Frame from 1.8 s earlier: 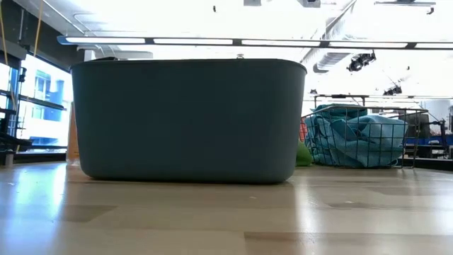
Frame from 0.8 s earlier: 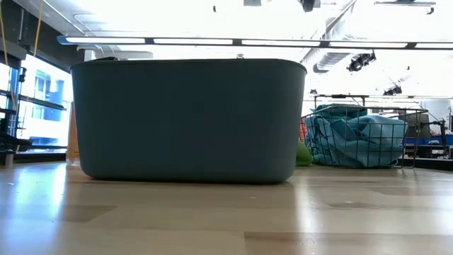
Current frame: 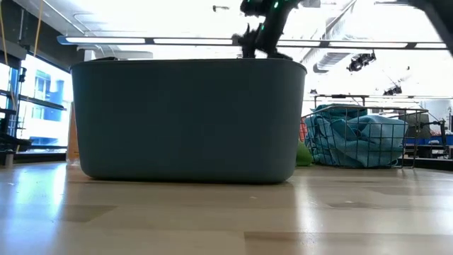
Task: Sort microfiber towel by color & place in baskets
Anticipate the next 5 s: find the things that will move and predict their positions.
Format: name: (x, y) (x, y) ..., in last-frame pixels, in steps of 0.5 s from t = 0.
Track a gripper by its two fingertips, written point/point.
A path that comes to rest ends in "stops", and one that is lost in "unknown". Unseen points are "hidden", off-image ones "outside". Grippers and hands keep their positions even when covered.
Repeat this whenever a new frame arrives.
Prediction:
green microfiber towel: (275, 150) (275, 150) (275, 150) (275, 150) (276, 149) (275, 147) (268, 140) hidden (226, 89) (235, 66) (261, 41)
robot's right gripper: (244, 74)/(256, 78) (258, 129)/(269, 129) (259, 150)/(270, 150) (259, 163)/(271, 162) (264, 164)/(270, 163) (268, 163)/(268, 163) (252, 134)/(252, 134) (226, 75)/(226, 75) (223, 57)/(223, 57) (234, 38)/(234, 38) (273, 8)/(273, 8)

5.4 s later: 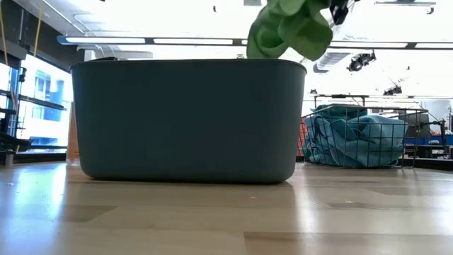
green microfiber towel: (287, 23) (270, 0) (243, 0) (229, 1) (223, 16) (209, 50) (205, 76) hidden hidden hidden hidden
robot's right gripper: outside outside outside outside outside (205, 28)/(205, 28) (217, 66)/(217, 66) (207, 75)/(207, 75) (199, 101)/(199, 101) (196, 142)/(196, 142) (198, 158)/(199, 158)

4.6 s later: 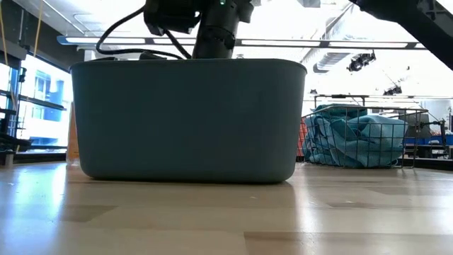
robot's left gripper: outside outside outside outside outside outside outside outside outside outside (202, 33)/(207, 26)
robot's right gripper: (195, 144)/(195, 144) (196, 156)/(198, 157) (181, 152)/(204, 157) (178, 126)/(209, 135) (178, 70)/(207, 85) (215, 24)/(236, 38) (283, 42)/(293, 45) (324, 38)/(328, 46) outside outside outside

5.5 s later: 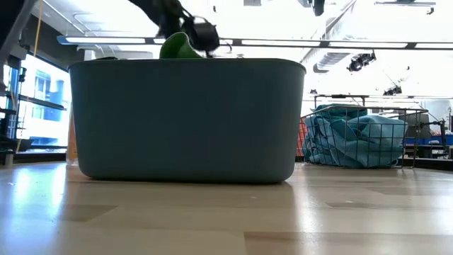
robot's left gripper: (194, 109)/(201, 109) (193, 134)/(198, 137) (193, 148)/(197, 152) (193, 149)/(194, 149) (199, 115)/(199, 115) (200, 117)/(201, 117) (201, 117)/(204, 118) (202, 132)/(206, 133) (206, 144)/(212, 146) (208, 136)/(209, 136) (210, 102)/(211, 102)
robot's right gripper: outside outside/(261, 8) outside outside stops

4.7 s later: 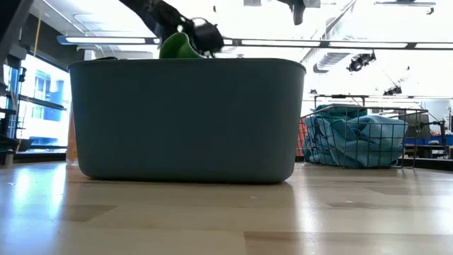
pink microfiber towel: hidden hidden hidden hidden (216, 60) (193, 25) (183, 13) (178, 9) (173, 5) (162, 28) (150, 57)
robot's left gripper: (210, 117)/(210, 117) (207, 116)/(208, 116) (211, 131)/(214, 132) (210, 123)/(210, 123) (209, 44)/(209, 44) outside outside outside outside outside (150, 20)/(150, 20)

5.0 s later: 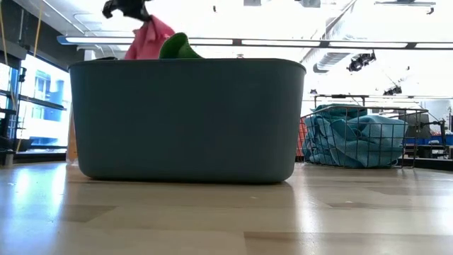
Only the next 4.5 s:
robot's left gripper: (150, 20)/(150, 20) (140, 67)/(140, 67) (120, 101)/(120, 101) (123, 110)/(123, 110) (124, 126)/(124, 126) (125, 140)/(125, 140) (119, 153)/(119, 153) (116, 150)/(125, 150) (112, 150)/(127, 150) (113, 150)/(129, 150)

